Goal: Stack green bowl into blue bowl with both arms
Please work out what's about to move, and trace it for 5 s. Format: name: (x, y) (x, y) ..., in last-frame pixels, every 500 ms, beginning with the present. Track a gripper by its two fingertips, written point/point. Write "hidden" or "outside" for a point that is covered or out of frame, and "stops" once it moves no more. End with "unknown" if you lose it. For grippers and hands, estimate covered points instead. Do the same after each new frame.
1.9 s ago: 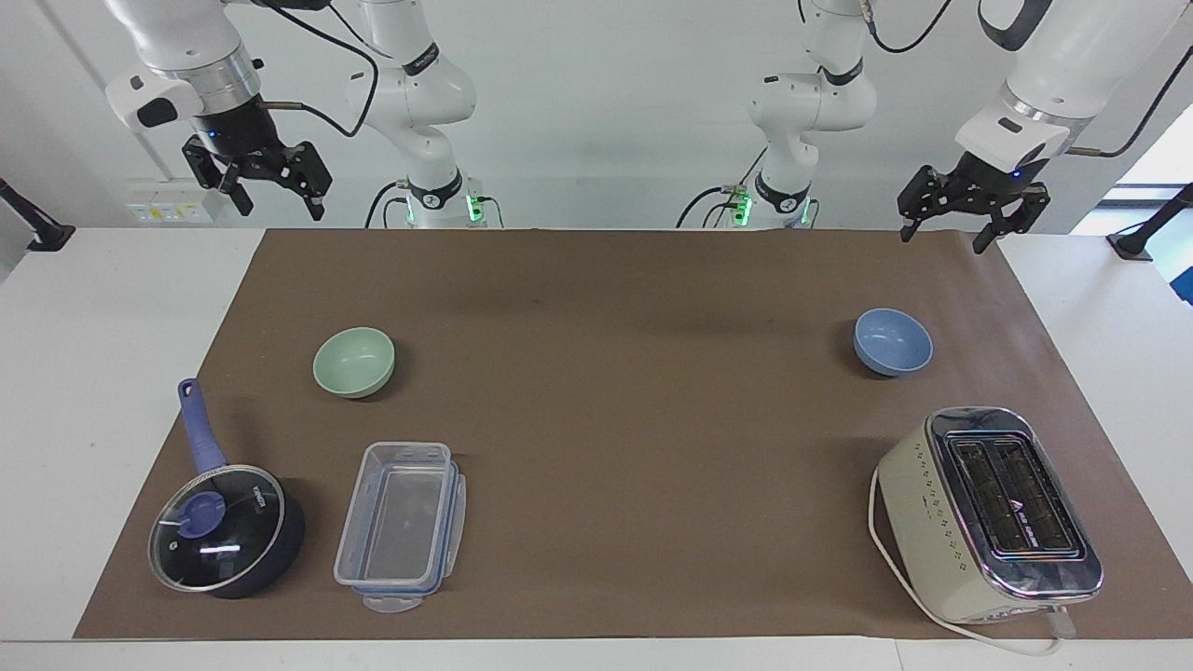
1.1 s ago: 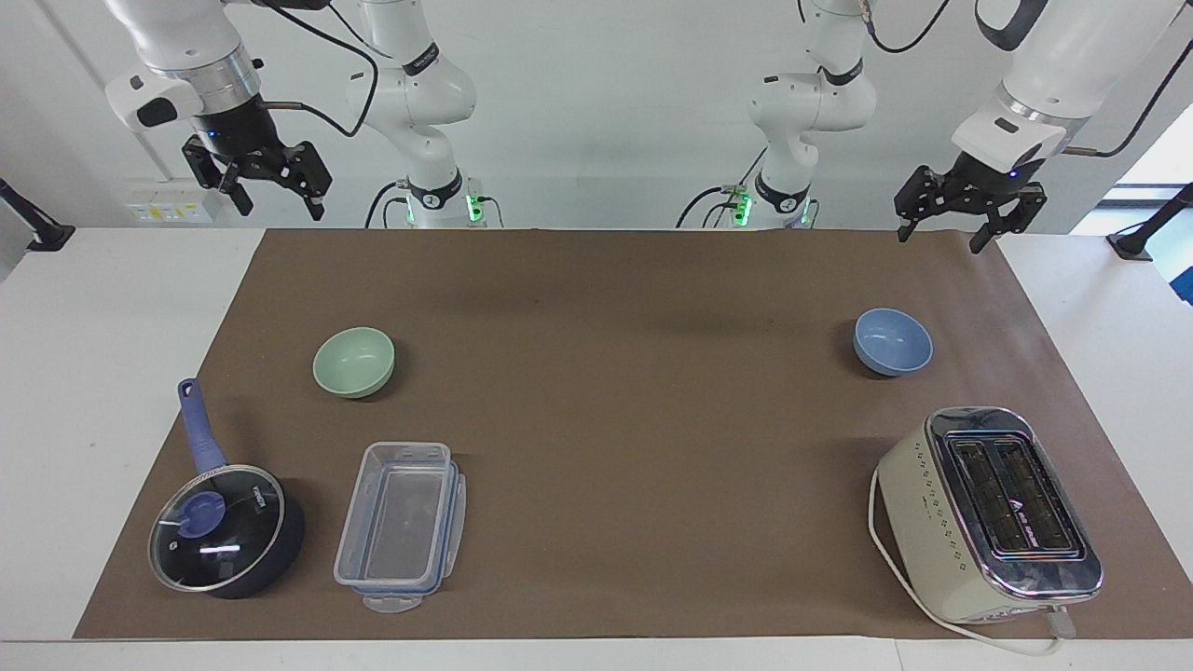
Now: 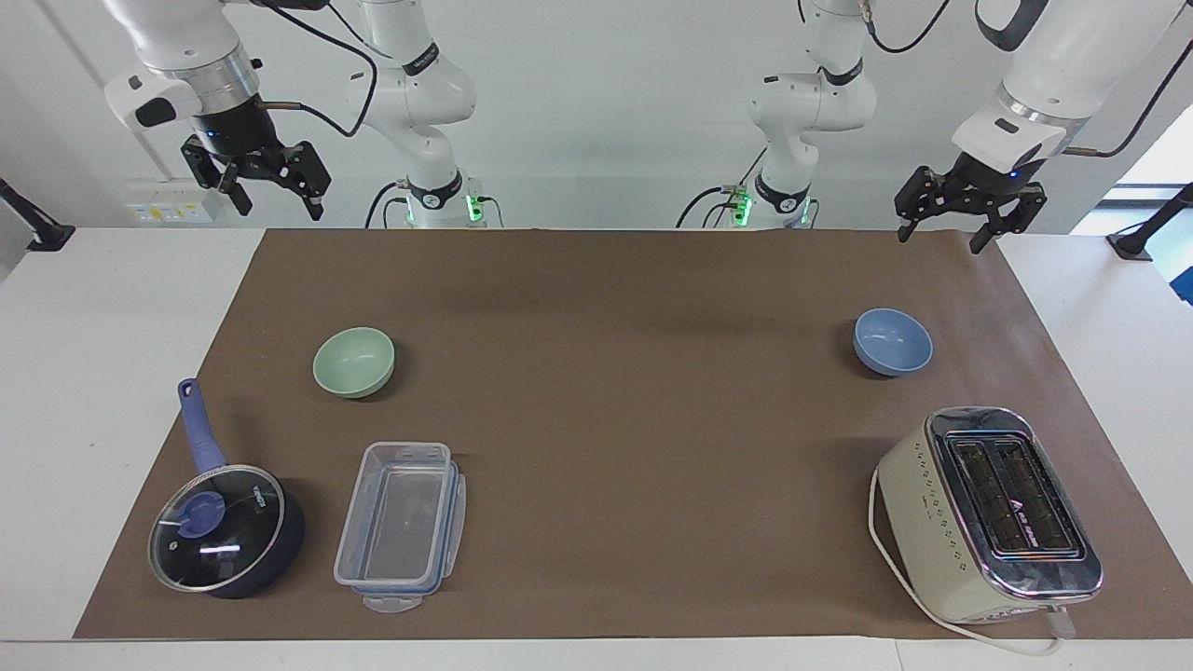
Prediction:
robot's left gripper: (907, 238)/(973, 247) (907, 238)/(974, 248) (907, 238)/(974, 248) (908, 239)/(974, 249) (909, 239)/(974, 249) (928, 247)/(988, 261) (943, 271)/(996, 289) (941, 299)/(988, 319) (929, 334)/(971, 350) (913, 348)/(946, 360) (920, 357)/(925, 359)

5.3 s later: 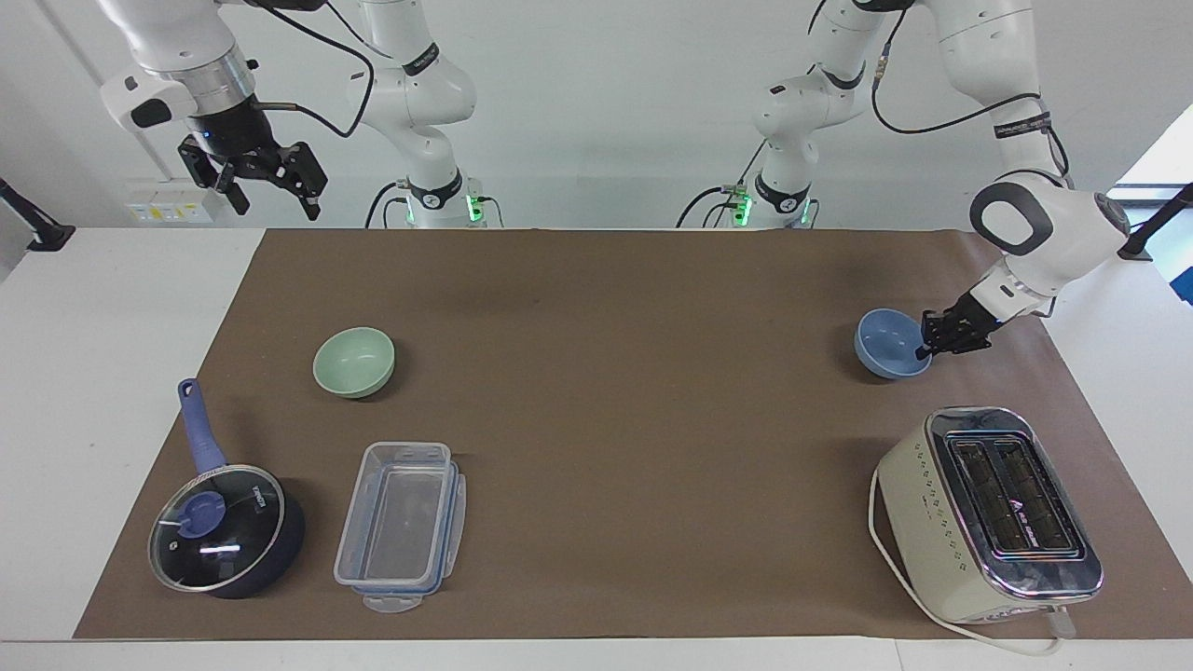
blue bowl: (893, 345) (885, 332) (801, 323) (704, 333) (645, 339) (627, 340) stops
robot's left gripper: (922, 358)/(924, 358) (918, 348)/(920, 349) (833, 339)/(835, 340) (735, 346)/(737, 347) (671, 351)/(673, 351) (657, 352)/(660, 352) (647, 350)/(672, 356) (670, 347)/(719, 356) (819, 319)/(876, 331) (909, 267)/(977, 277) (929, 249)/(1000, 259)
robot's right gripper: (247, 210)/(313, 216) (246, 210)/(312, 215) (246, 209)/(312, 214) (246, 209)/(312, 214) (246, 209)/(312, 214) (246, 209)/(311, 214) (245, 209)/(311, 214) (251, 214)/(316, 219) (270, 271)/(333, 274) (283, 353)/(340, 351) (287, 365)/(340, 356)

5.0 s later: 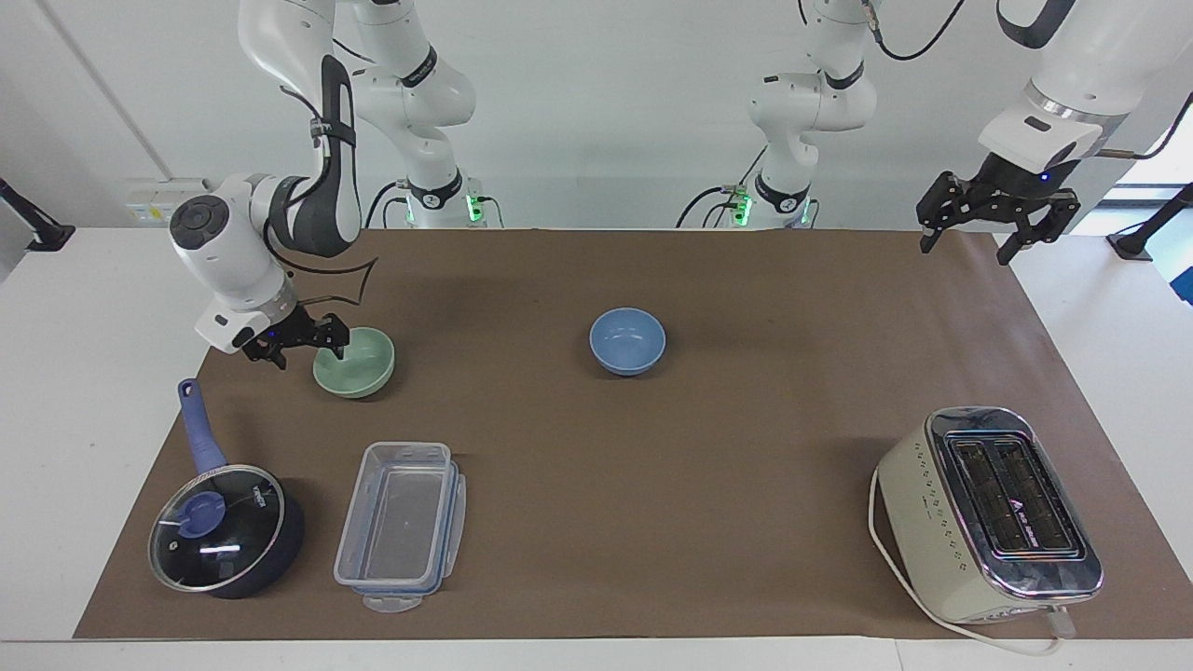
green bowl: (354, 363) (354, 363) (354, 363) (356, 359) (367, 329) (428, 321) (516, 314) (601, 311) (626, 324) stops
robot's right gripper: (286, 365)/(339, 356) (294, 372)/(345, 364) (310, 373)/(335, 369) (320, 370)/(324, 369) (323, 339)/(326, 338) (387, 333)/(390, 332) (478, 325)/(481, 325) (564, 312)/(567, 312) (590, 325)/(593, 325) (588, 324)/(591, 324) (596, 331)/(598, 331)

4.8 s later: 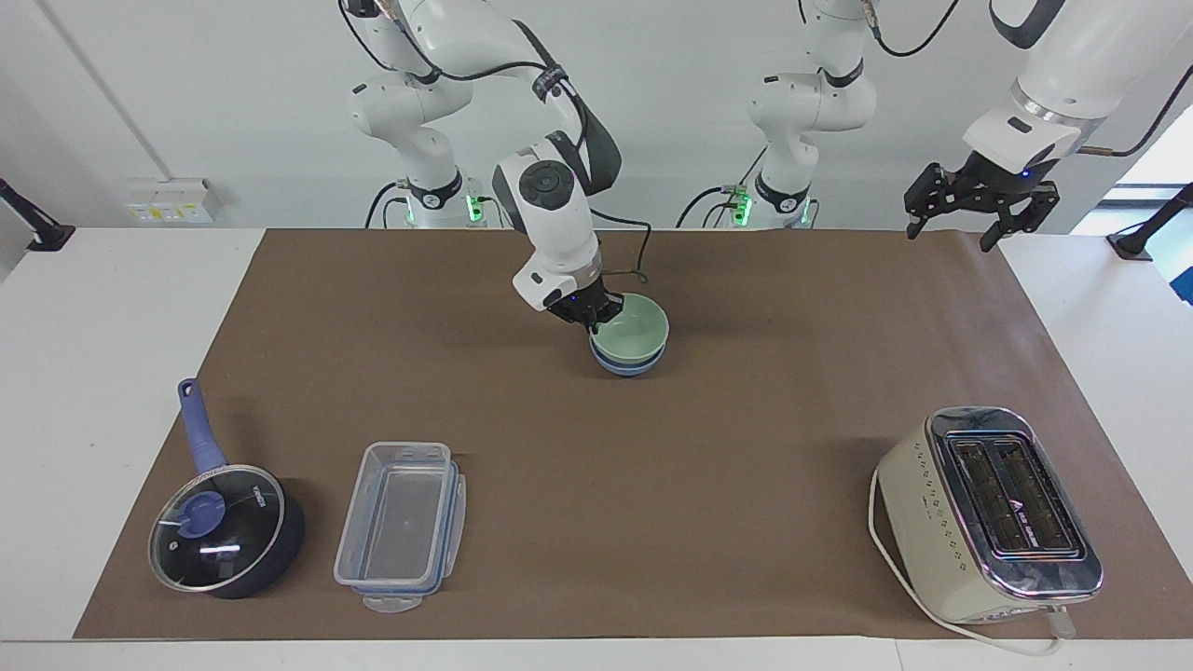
robot's right gripper: (592, 331)/(595, 331) (595, 331)/(598, 331) (594, 331)/(596, 331) (595, 333)/(597, 333) (595, 333)/(597, 333) (591, 333)/(601, 333) (566, 339)/(606, 338) (476, 338)/(532, 340) (393, 276)/(453, 284) (295, 222)/(359, 229) (259, 205)/(322, 214)

